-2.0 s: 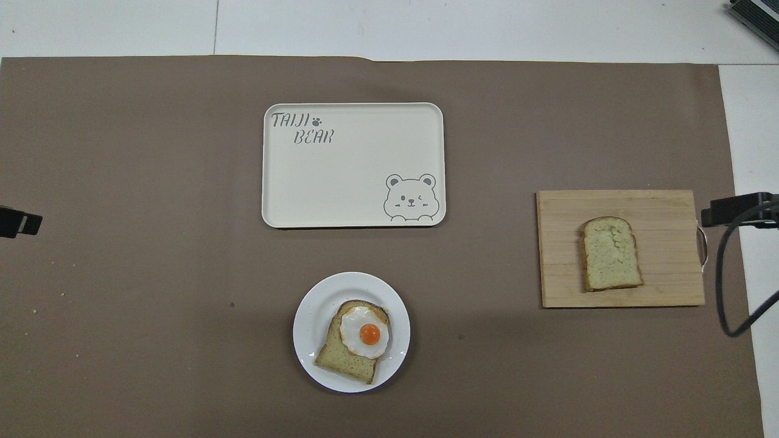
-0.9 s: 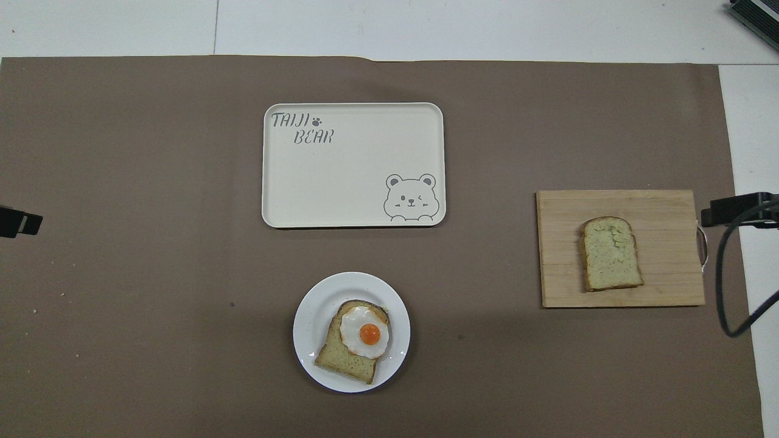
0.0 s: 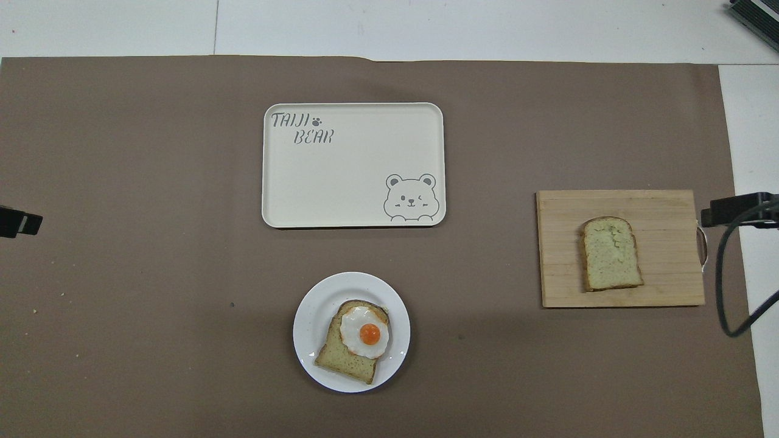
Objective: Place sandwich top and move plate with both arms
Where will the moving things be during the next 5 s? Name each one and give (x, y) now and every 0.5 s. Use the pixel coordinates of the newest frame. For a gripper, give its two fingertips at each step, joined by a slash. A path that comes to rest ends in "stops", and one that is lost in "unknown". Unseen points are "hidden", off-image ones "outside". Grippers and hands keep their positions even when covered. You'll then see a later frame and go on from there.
right gripper: (702, 218)/(712, 211) (702, 218)/(712, 211) (702, 218)/(712, 211) (701, 218)/(710, 211) (697, 220)/(705, 213) (682, 226)/(690, 218) (645, 219)/(650, 213) (624, 220)/(628, 215) (612, 224)/(613, 219) (611, 231)/(611, 228) (610, 236)/(608, 234)

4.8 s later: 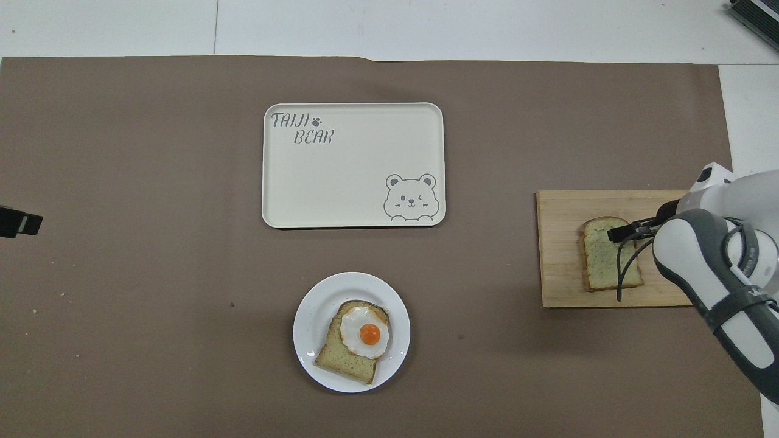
plain bread slice: (611, 254) (611, 254) (612, 253) (613, 252) (616, 245) (632, 246) (616, 260) (575, 271) (492, 273) (403, 284) (354, 308)
right gripper: (610, 236)/(609, 234) (611, 236)/(608, 234) (616, 234)/(614, 231) (620, 232)/(617, 230) (628, 226)/(625, 223) (646, 224)/(643, 222) (631, 237)/(627, 236) (587, 246)/(583, 245) (507, 247)/(504, 246) (419, 254)/(416, 253) (362, 277)/(359, 275)

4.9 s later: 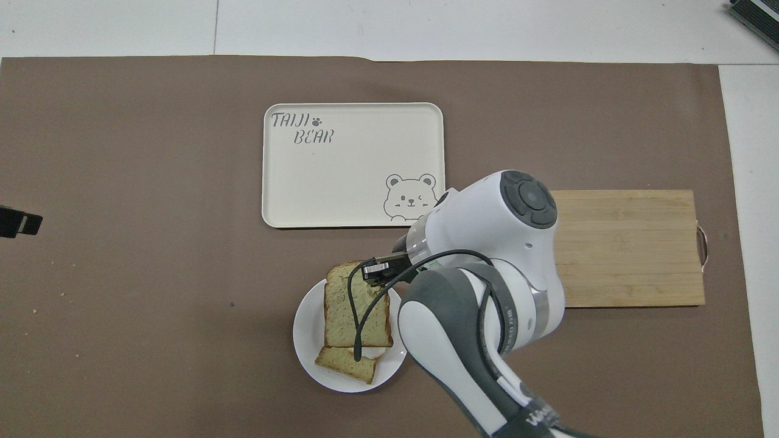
plain bread slice: (357, 305) (346, 318) (348, 315) stops
left gripper: (40, 225)/(35, 226) (40, 225)/(35, 226) (40, 225)/(35, 226) (40, 225)/(35, 226) (40, 225)/(35, 226) (40, 228)/(34, 228) (41, 245)/(30, 243) (76, 254)/(60, 252) (153, 272)/(135, 271) (231, 295)/(215, 295) (267, 315)/(251, 317)
right gripper: (366, 274)/(363, 273) (346, 288)/(342, 287) (348, 286)/(345, 285) (350, 285)/(347, 283) (346, 284)/(341, 282) (395, 250)/(391, 246) (450, 253)/(447, 249) (545, 234)/(542, 228) (616, 213)/(616, 207) (659, 202)/(664, 195) (688, 203)/(696, 195)

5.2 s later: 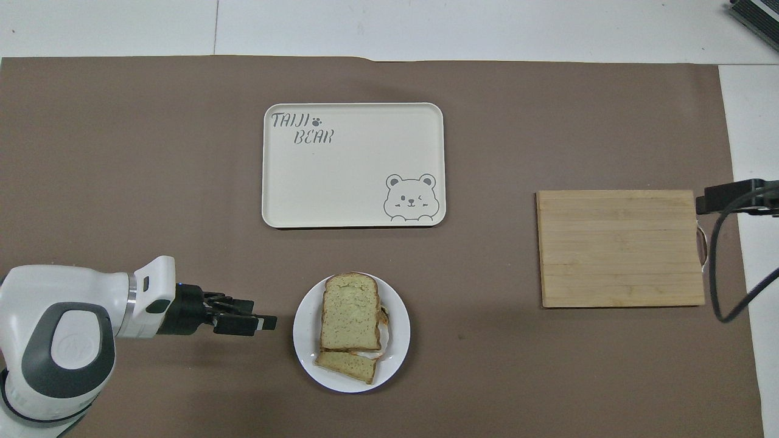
plain bread slice: (351, 313) (351, 313) (351, 313) (351, 313) (355, 319) (351, 290) (345, 219) (351, 146) (354, 146) (354, 151) (350, 155)
white round plate: (352, 332) (352, 332) (352, 332) (352, 332) (356, 333) (352, 304) (347, 235) (352, 162) (354, 162) (353, 168) (351, 170)
bread slice with fried egg: (353, 342) (353, 342) (353, 342) (353, 342) (357, 343) (354, 313) (349, 244) (354, 169) (357, 169) (356, 174) (353, 176)
left gripper: (275, 322)/(258, 325) (302, 321)/(287, 324) (307, 320)/(294, 323) (315, 324)/(303, 326) (316, 323)/(310, 325) (312, 295)/(307, 296) (306, 230)/(301, 230) (309, 162)/(304, 162) (315, 159)/(310, 159) (315, 163)/(310, 163) (315, 166)/(305, 161)

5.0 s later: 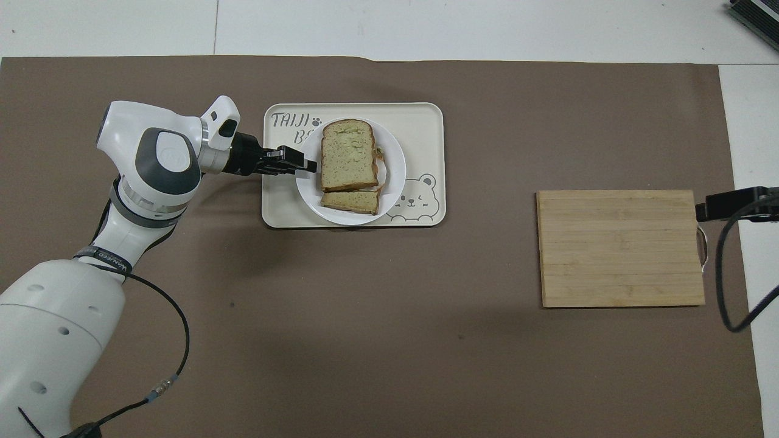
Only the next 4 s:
left gripper: (315, 167)/(304, 161) (290, 154)/(281, 148) (204, 142)/(196, 138) (119, 166)/(111, 162) (36, 206)/(26, 203) (26, 221)/(15, 218) (30, 224)/(18, 222) (18, 224)/(8, 223) (18, 224)/(7, 223)

